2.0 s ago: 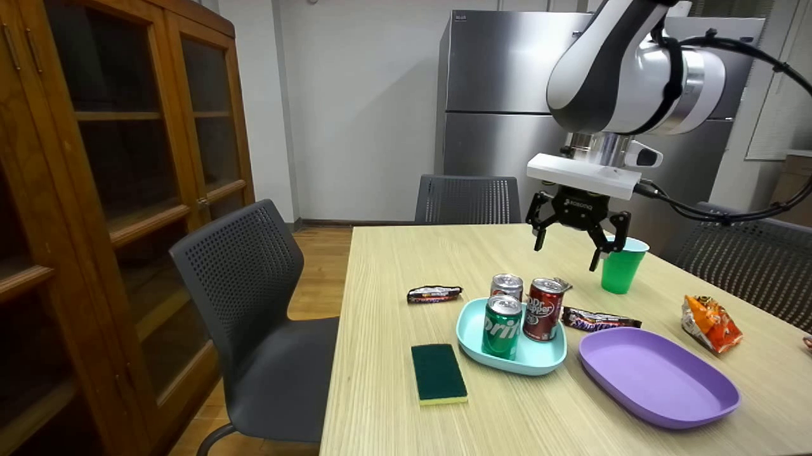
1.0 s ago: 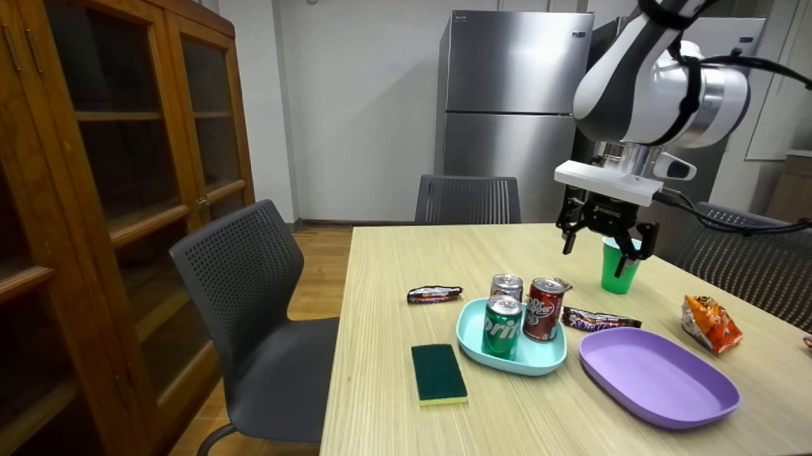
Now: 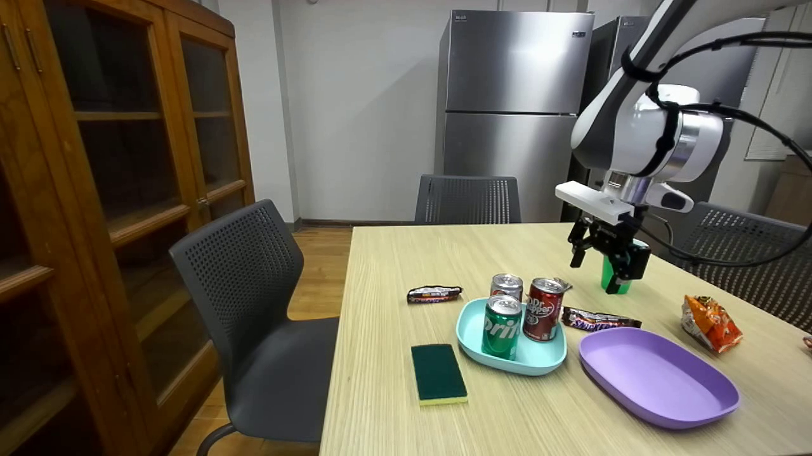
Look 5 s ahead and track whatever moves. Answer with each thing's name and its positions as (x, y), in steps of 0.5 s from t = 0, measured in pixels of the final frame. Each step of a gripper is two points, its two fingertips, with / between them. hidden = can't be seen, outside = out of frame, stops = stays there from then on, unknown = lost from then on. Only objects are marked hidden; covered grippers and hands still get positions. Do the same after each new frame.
Snickers bar: (600, 320) (600, 320) (600, 320) (600, 320) (596, 318) (594, 315) (596, 308) (606, 293) (617, 293) (624, 310) (631, 327)
gripper: (611, 292)/(575, 268) (606, 295)/(574, 271) (594, 317)/(567, 292) (587, 323)/(564, 298) (586, 326)/(566, 304) (576, 320)/(568, 311) (579, 315)/(571, 307) (591, 298)/(581, 291) (603, 301)/(591, 293) (610, 324)/(597, 315) (616, 337)/(602, 328)

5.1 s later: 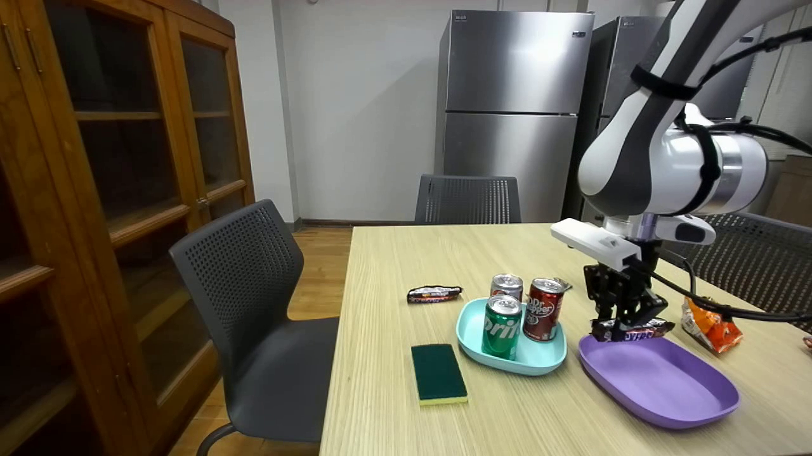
Snickers bar: (632, 329) (630, 339) (628, 349) stops
gripper: (617, 338)/(603, 329) (638, 349)/(602, 325) (691, 330)/(635, 303) (770, 324)/(693, 304) (792, 327)/(710, 309) (799, 329)/(716, 312) outside/(769, 311) outside/(797, 317) outside/(804, 336) outside/(801, 354) outside/(805, 358)

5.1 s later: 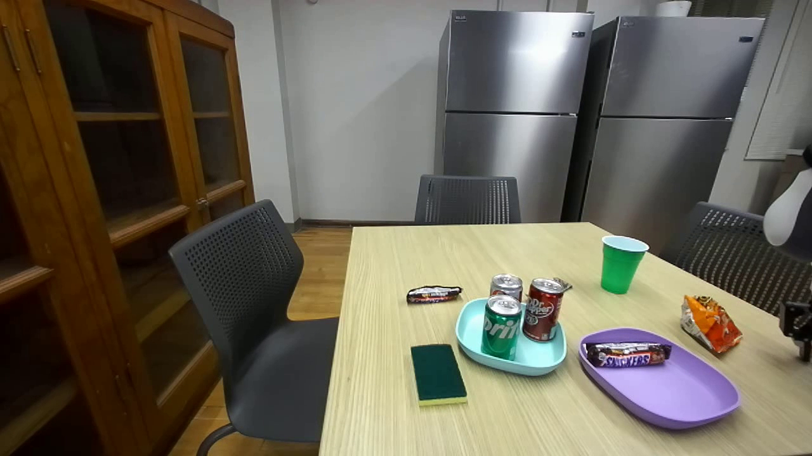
green granola bar: (811, 345) (811, 345) (811, 345) hidden (784, 333) (727, 331) (684, 338) (666, 348) (661, 376) stops
gripper: outside/(807, 359) outside outside outside (805, 338)/(770, 328) (743, 337)/(711, 327) (696, 347)/(667, 336) (684, 351)/(657, 340) (702, 353)/(644, 330) (700, 333)/(638, 311) (696, 322)/(637, 302)

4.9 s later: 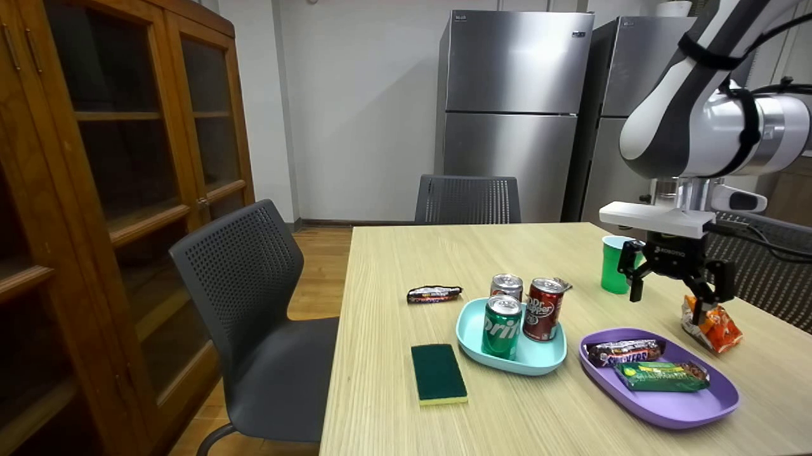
silver and black snack bar: (549, 290) (549, 290) (549, 290) (549, 290) (549, 290) (549, 290) (549, 290) (549, 290) (555, 293) (563, 292) (578, 292)
gripper: (696, 322)/(637, 302) (695, 323)/(636, 302) (667, 302)/(614, 283) (624, 293)/(581, 276) (592, 290)/(554, 274) (583, 295)/(546, 280) (576, 300)/(540, 285) (572, 300)/(539, 287) (559, 297)/(546, 291) (559, 294)/(554, 292) (574, 292)/(570, 291)

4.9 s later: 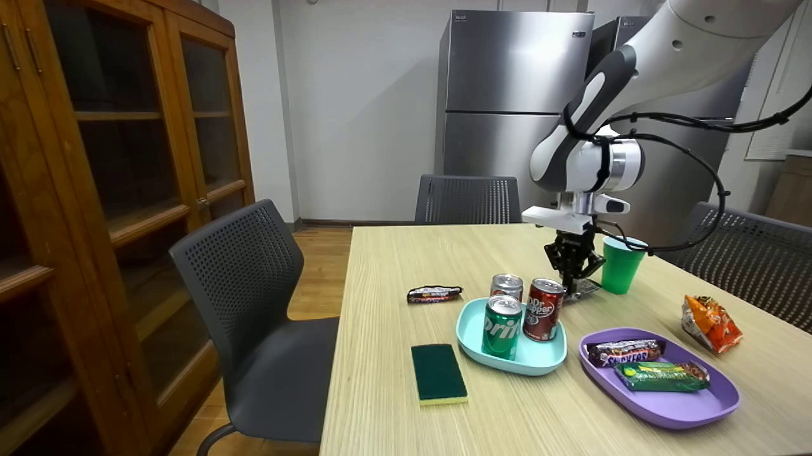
silver and black snack bar: (575, 291) (596, 295) (619, 303) (645, 322) (667, 345) (675, 363) (683, 382) (687, 391) stops
gripper: (571, 293)/(567, 291) (592, 289)/(587, 288) (619, 305)/(614, 303) (649, 324)/(641, 322) (668, 348)/(661, 346) (681, 361)/(673, 358) (690, 371)/(682, 368) (706, 372)/(662, 355) (677, 327)/(622, 308) (630, 285)/(579, 270) (596, 263)/(547, 249)

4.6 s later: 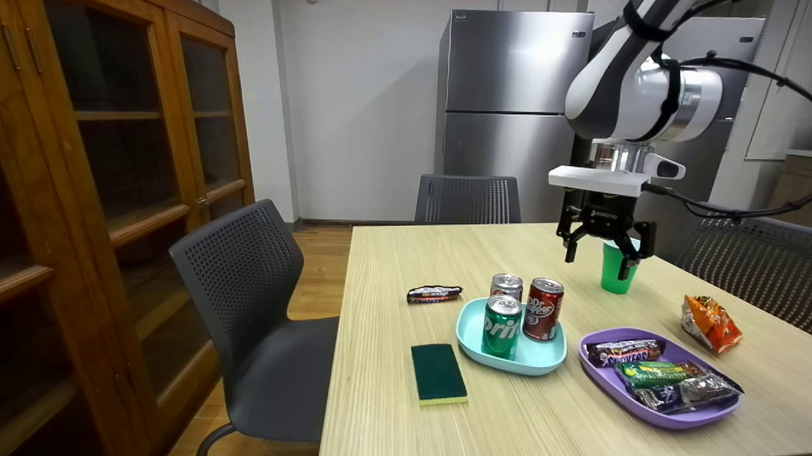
gripper: (621, 279)/(571, 263) (595, 262)/(546, 249) (597, 264)/(547, 251) (582, 260)/(535, 244) (536, 253)/(494, 237) (496, 252)/(462, 235) (488, 257)/(456, 239) (487, 259)/(455, 240) (464, 260)/(436, 241) (448, 270)/(425, 251) (443, 283)/(421, 267)

